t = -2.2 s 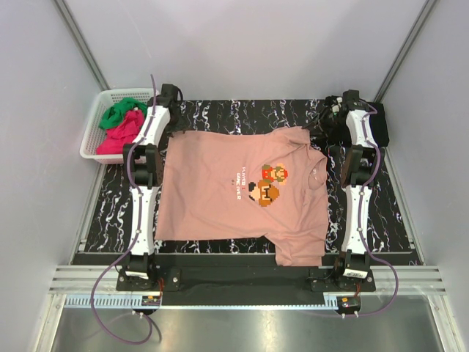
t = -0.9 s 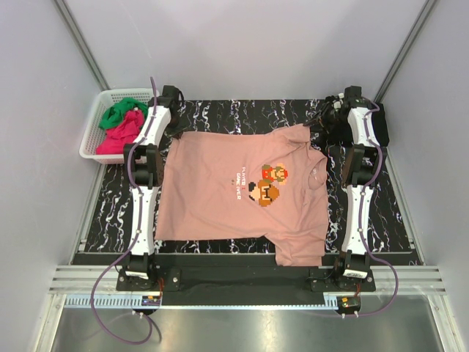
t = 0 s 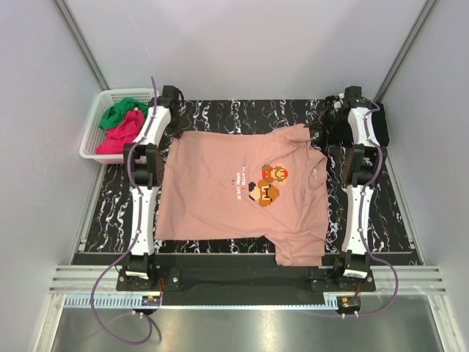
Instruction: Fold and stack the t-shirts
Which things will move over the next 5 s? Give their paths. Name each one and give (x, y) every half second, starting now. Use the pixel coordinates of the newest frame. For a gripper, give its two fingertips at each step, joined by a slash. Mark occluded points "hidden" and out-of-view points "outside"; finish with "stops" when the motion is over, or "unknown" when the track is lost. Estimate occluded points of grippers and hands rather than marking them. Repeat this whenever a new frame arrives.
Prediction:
pink t-shirt with pixel print: (245, 190) (246, 187) (245, 182) (243, 179) (243, 178) (243, 179) (243, 180) (244, 185) (245, 191) (245, 196) (245, 199)
robot's left gripper: (179, 137)/(179, 137) (178, 124)/(178, 124) (174, 121)/(174, 121) (167, 124)/(167, 124) (160, 122)/(160, 122) (164, 123)/(164, 123) (164, 124)/(164, 124) (162, 136)/(162, 136) (161, 141)/(161, 141) (165, 149)/(165, 149) (167, 165)/(167, 165)
robot's right gripper: (306, 128)/(306, 128) (309, 117)/(309, 117) (316, 104)/(316, 104) (317, 108)/(317, 108) (319, 103)/(319, 103) (319, 103)/(319, 103) (320, 104)/(320, 104) (314, 115)/(314, 115) (314, 122)/(314, 122) (313, 139)/(313, 139) (310, 151)/(310, 151)

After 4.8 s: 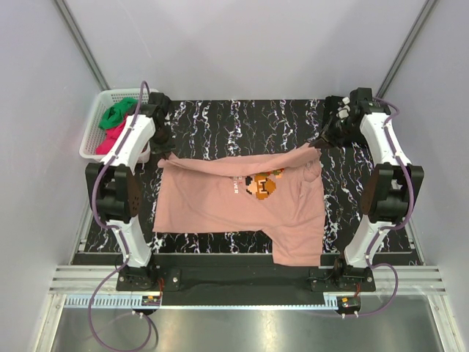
robot's left gripper: (166, 158)/(166, 158) (167, 169)/(167, 169) (171, 152)/(171, 152) (169, 152)/(169, 152) (164, 137)/(164, 137) (166, 141)/(166, 141) (163, 158)/(163, 158) (166, 170)/(166, 170) (165, 175)/(165, 175) (158, 178)/(165, 177) (156, 164)/(169, 161)
robot's right gripper: (311, 147)/(311, 147) (312, 153)/(312, 153) (312, 147)/(312, 147) (313, 148)/(313, 148) (313, 122)/(313, 122) (312, 126)/(312, 126) (312, 148)/(312, 148) (307, 159)/(307, 159) (309, 169)/(309, 169) (312, 172)/(312, 172) (321, 150)/(322, 150)

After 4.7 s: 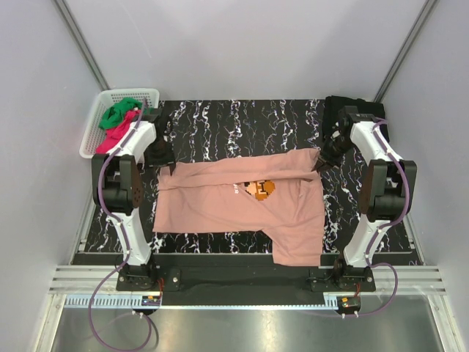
robot's left gripper: (156, 176)/(170, 174) (156, 155)/(169, 152) (158, 151)/(169, 149) (167, 155)/(177, 152) (178, 158)/(188, 155) (178, 161)/(188, 158) (178, 166)/(185, 164) (179, 167)/(179, 167) (168, 164)/(168, 164) (165, 164)/(168, 164) (163, 151)/(175, 148)
robot's right gripper: (313, 171)/(314, 172) (327, 131)/(327, 131) (316, 158)/(318, 160) (318, 165)/(320, 166) (313, 154)/(315, 156) (312, 157)/(313, 157) (311, 159)/(312, 159) (313, 160)/(313, 160) (314, 160)/(314, 160) (316, 155)/(316, 155) (314, 136)/(314, 136)

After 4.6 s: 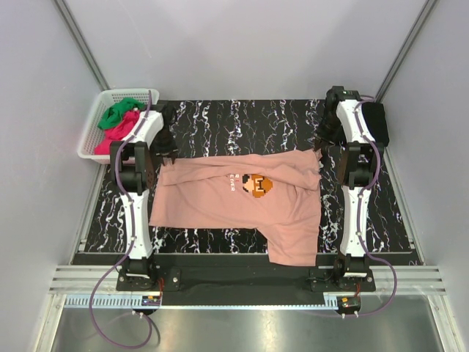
robot's left gripper: (164, 164)/(171, 163) (165, 154)/(176, 150) (170, 191)/(182, 188) (173, 202)/(185, 199) (181, 153)/(194, 149) (188, 155)/(199, 152) (189, 159)/(201, 156) (189, 165)/(200, 162) (188, 168)/(199, 165) stops
robot's right gripper: (315, 151)/(315, 151) (309, 140)/(309, 140) (299, 196)/(299, 196) (293, 213)/(293, 213) (279, 145)/(279, 145) (293, 153)/(293, 153) (296, 174)/(299, 174) (314, 172)/(318, 174) (316, 174)/(321, 176) (317, 177)/(323, 180) (316, 179)/(321, 181)

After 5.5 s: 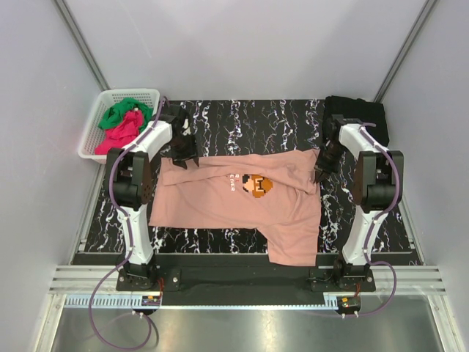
robot's right gripper: (316, 182)/(316, 182) (316, 187)/(316, 187) (314, 197)/(315, 198) (308, 158)/(310, 160) (296, 164)/(300, 166) (292, 173)/(299, 178) (289, 173)/(292, 176) (292, 172)/(292, 172) (277, 199)/(278, 200) (281, 196)/(284, 197) (275, 189)/(278, 190)

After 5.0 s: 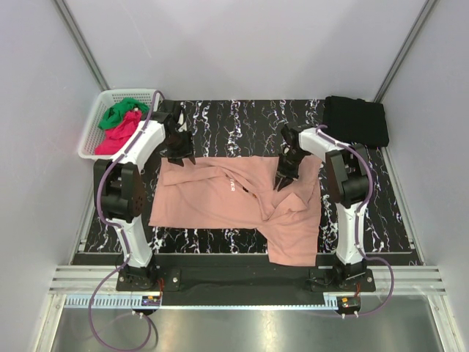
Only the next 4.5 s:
robot's right gripper: (275, 189)/(278, 190) (286, 195)/(289, 196) (290, 192)/(295, 193) (298, 196)/(305, 199) (296, 194)/(304, 197) (299, 184)/(307, 187) (291, 187)/(300, 191) (291, 196)/(299, 200) (293, 197)/(298, 199) (296, 199)/(296, 199)

